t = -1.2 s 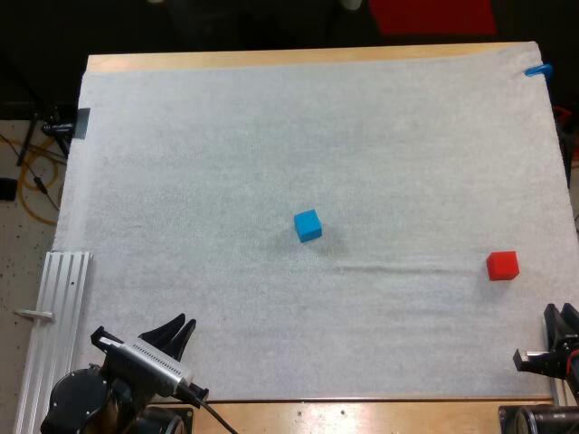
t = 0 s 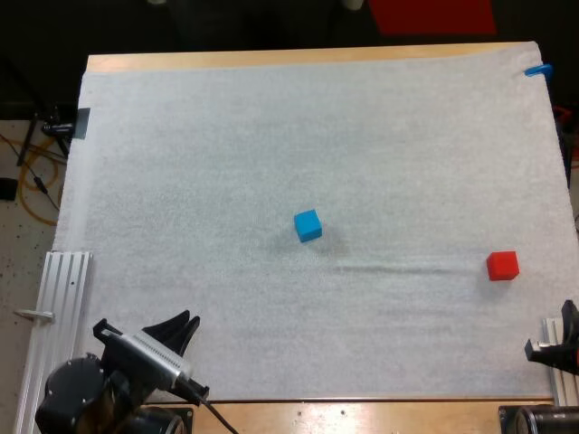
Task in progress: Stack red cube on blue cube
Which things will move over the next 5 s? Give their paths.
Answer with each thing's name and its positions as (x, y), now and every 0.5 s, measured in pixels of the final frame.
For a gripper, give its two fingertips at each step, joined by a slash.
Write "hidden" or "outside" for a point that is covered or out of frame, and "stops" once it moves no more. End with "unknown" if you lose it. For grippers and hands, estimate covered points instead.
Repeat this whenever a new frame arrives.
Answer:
red cube: (503, 266) (503, 266) (503, 266) (503, 265) (503, 263) (502, 261) hidden hidden (319, 207) (307, 212) (306, 214)
robot's left gripper: (187, 321)/(193, 324) (231, 306)/(243, 317) (235, 278)/(265, 305) (228, 266)/(264, 296) (230, 255)/(267, 284) (219, 249)/(259, 275) (182, 248)/(225, 264) (182, 262)/(225, 280) stops
robot's right gripper: (568, 307)/outside (556, 268)/outside (523, 245)/(574, 234) (499, 233)/(545, 221) (487, 263)/(528, 253) (495, 264)/(519, 258) (457, 207)/(480, 194) (356, 190)/(374, 171) (312, 213)/(326, 194) (301, 216)/(314, 198) (296, 218)/(309, 200)

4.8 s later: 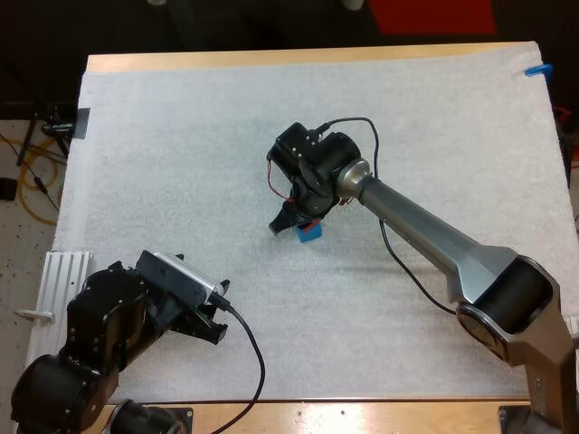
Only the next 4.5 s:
robot's left gripper: (182, 263)/(225, 281) (182, 263)/(225, 281) (183, 263)/(225, 281) (153, 223)/(200, 234) (138, 204)/(184, 210) (107, 233)/(160, 243) (93, 323)/(148, 334) (99, 335)/(152, 344) (121, 309)/(170, 316) (128, 309)/(175, 316)
robot's right gripper: (298, 217)/(311, 199) (298, 217)/(313, 196) (299, 224)/(323, 189) (348, 145)/(385, 113) (531, 128)/outside (550, 200)/outside (543, 297)/outside (542, 321)/outside (526, 306)/outside (518, 310)/(574, 292)

